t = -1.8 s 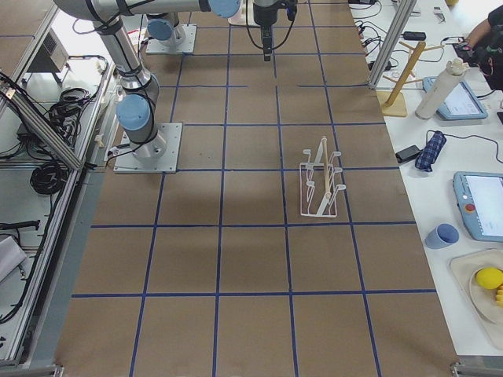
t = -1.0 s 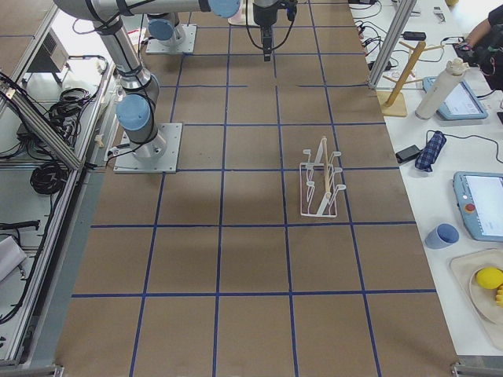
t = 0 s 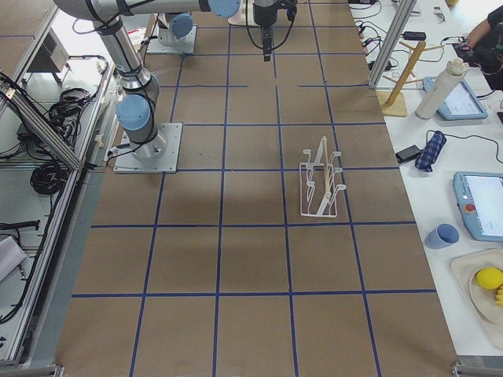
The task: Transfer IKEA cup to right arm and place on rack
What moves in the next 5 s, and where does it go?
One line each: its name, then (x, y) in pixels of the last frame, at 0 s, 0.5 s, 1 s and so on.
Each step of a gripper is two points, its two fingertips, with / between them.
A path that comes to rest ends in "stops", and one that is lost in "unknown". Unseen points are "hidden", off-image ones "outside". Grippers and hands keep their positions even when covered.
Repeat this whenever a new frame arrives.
robot's right gripper: (266, 45)/(267, 61) (266, 45)/(267, 61) (265, 46)/(267, 61) (265, 46)/(266, 61) (265, 46)/(266, 62) (265, 46)/(266, 62) (265, 46)/(266, 62) (267, 46)/(268, 62) (272, 43)/(271, 62) (276, 39)/(271, 61) (278, 31)/(270, 57)

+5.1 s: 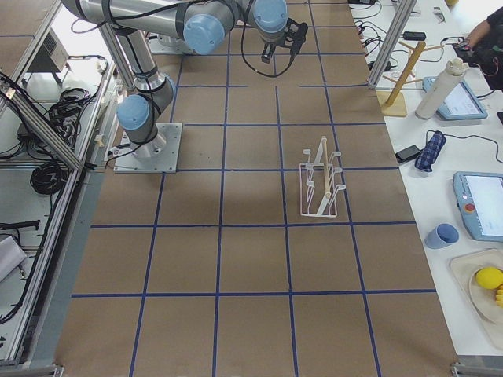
robot's left gripper: outside (265, 7)/(265, 6) (263, 24)/(263, 24) (268, 24)/(268, 24) (268, 19)/(268, 19) (266, 16)/(266, 15) (266, 15)/(266, 15) (266, 15)/(266, 15) (266, 15)/(266, 15) (266, 16)/(266, 15) (268, 19)/(266, 9)
robot's right gripper: (279, 28)/(270, 54) (279, 15)/(267, 40) (285, 6)/(272, 32) (281, 9)/(272, 35) (280, 12)/(270, 38) (280, 6)/(271, 32) (278, 1)/(269, 27) outside/(268, 25) (275, 1)/(269, 22) stops

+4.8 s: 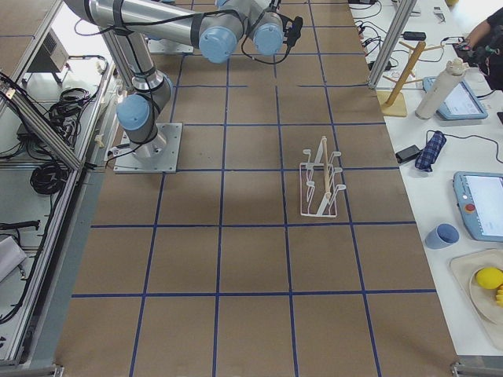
white IKEA cup: (263, 6) (263, 6) hidden hidden (269, 84) (283, 110) (294, 130) (302, 142) (305, 146) (306, 151) (306, 154)
robot's left gripper: (267, 17)/(266, 13) (269, 21)/outside (268, 15)/outside (265, 20)/(266, 4) (270, 24)/(270, 23) outside/(276, 3) outside outside outside stops
robot's right gripper: (275, 2)/(269, 20) (276, 2)/(270, 20) (275, 10)/(271, 29) (270, 41)/(269, 59) (280, 74)/(280, 90) (293, 103)/(294, 117) (306, 118)/(308, 131) (313, 131)/(314, 144) (316, 136)/(317, 149) (318, 140)/(319, 153) (319, 138)/(321, 155)

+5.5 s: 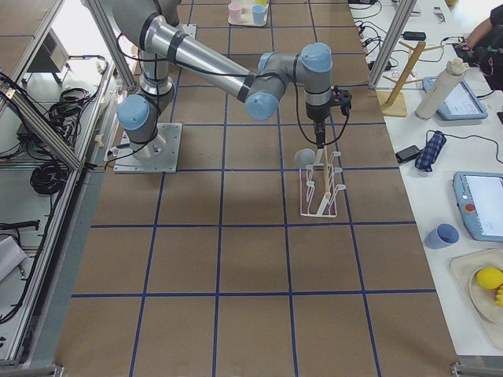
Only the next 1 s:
robot's right gripper: (319, 129)/(320, 147) (307, 92)/(310, 109) (287, 57)/(290, 73)

